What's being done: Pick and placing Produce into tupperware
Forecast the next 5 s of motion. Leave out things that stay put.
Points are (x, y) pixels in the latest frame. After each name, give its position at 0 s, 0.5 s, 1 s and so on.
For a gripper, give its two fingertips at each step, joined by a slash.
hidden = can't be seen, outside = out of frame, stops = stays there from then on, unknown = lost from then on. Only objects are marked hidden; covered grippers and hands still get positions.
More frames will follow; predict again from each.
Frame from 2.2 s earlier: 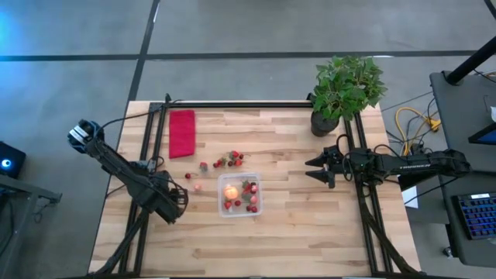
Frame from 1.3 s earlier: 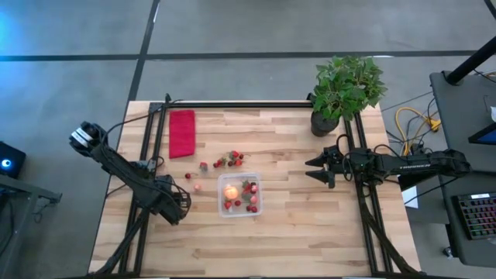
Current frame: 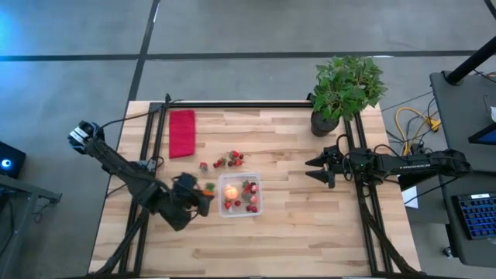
orange toy carrot: (206, 192) (239, 187) (245, 205) stops
robot's left gripper: (208, 192)/(214, 195) (237, 188)/(242, 192) (240, 189)/(250, 196) (182, 172)/(194, 177) (182, 176)/(193, 180) (184, 171)/(195, 176) (184, 172)/(193, 178) (188, 174)/(193, 177) (189, 174)/(193, 177) (226, 171)/(228, 174) (245, 197)/(245, 201)

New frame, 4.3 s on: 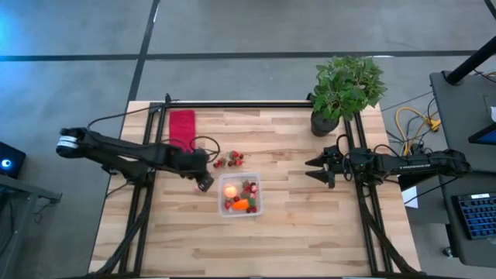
pink cherry: (197, 188) hidden hidden hidden hidden hidden hidden hidden hidden (236, 193) (237, 193)
robot's left gripper: (208, 174)/(211, 176) (238, 195)/(239, 199) (238, 186)/(240, 193) (200, 174)/(203, 186) (193, 176)/(199, 186) (199, 179)/(206, 187) (201, 180)/(209, 188) (202, 182)/(208, 188) (211, 179)/(213, 182) (237, 178)/(237, 182) (242, 178)/(242, 187)

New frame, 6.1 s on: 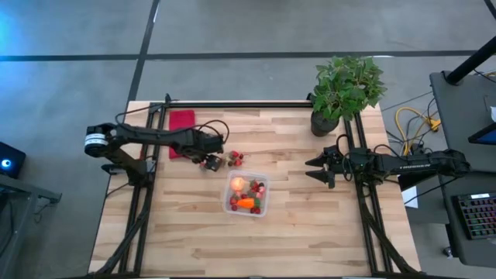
red strawberry: (203, 167) hidden hidden hidden hidden (243, 191) stops
robot's left gripper: (200, 157)/(210, 162) (199, 162)/(209, 166) (202, 165)/(209, 167) (205, 164)/(209, 165) (227, 167)/(229, 170) (238, 183)/(240, 188) (217, 168)/(217, 179) (217, 162)/(216, 173) (220, 159)/(220, 169) (217, 161)/(217, 170) (217, 160)/(217, 166)

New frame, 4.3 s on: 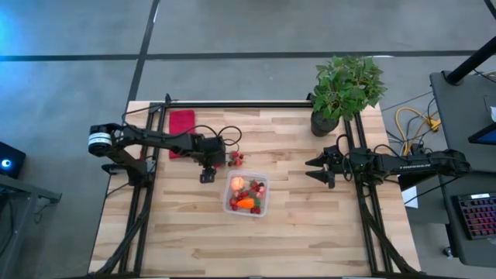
red cherry: (215, 165) (215, 165) (215, 165) (216, 164) (216, 164) (217, 163) (217, 163) (221, 161) (227, 172) (232, 185) (236, 198)
robot's left gripper: (218, 161)/(217, 171) (217, 160)/(217, 167) (219, 159)/(219, 164) (219, 159)/(219, 165) (218, 160)/(218, 165) (216, 161)/(216, 167) (217, 162)/(218, 166) (220, 160)/(220, 163) (229, 171)/(229, 174) (242, 188)/(242, 194) (229, 176)/(228, 187)

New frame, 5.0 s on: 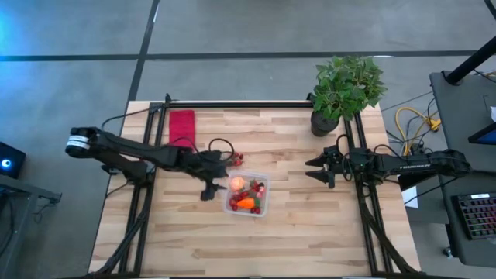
red strawberry: hidden (224, 162) (224, 162) (224, 162) (224, 162) (223, 162) (222, 161) (222, 161) (224, 160) (228, 166) (233, 178)
robot's left gripper: (229, 176)/(228, 187) (220, 159)/(221, 170) (221, 158)/(222, 168) (223, 155)/(224, 165) (225, 154)/(226, 163) (226, 152)/(227, 162) (224, 157)/(225, 166) (220, 159)/(221, 166) (225, 157)/(226, 163) (225, 153)/(226, 159) (230, 178)/(229, 184)

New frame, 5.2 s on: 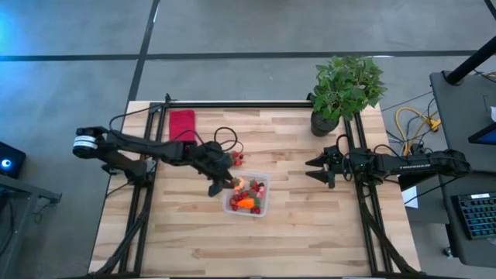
red cherry: (234, 208) (234, 208) (234, 208) (239, 215) stops
red strawberry: (235, 182) (242, 193) (241, 193) (241, 198) stops
robot's left gripper: (234, 180)/(234, 186) (243, 176)/(244, 186) (240, 158)/(241, 167) (236, 157)/(238, 166) (229, 143)/(233, 152) (230, 144)/(230, 155) (234, 147)/(233, 157) (235, 148)/(234, 158) stops

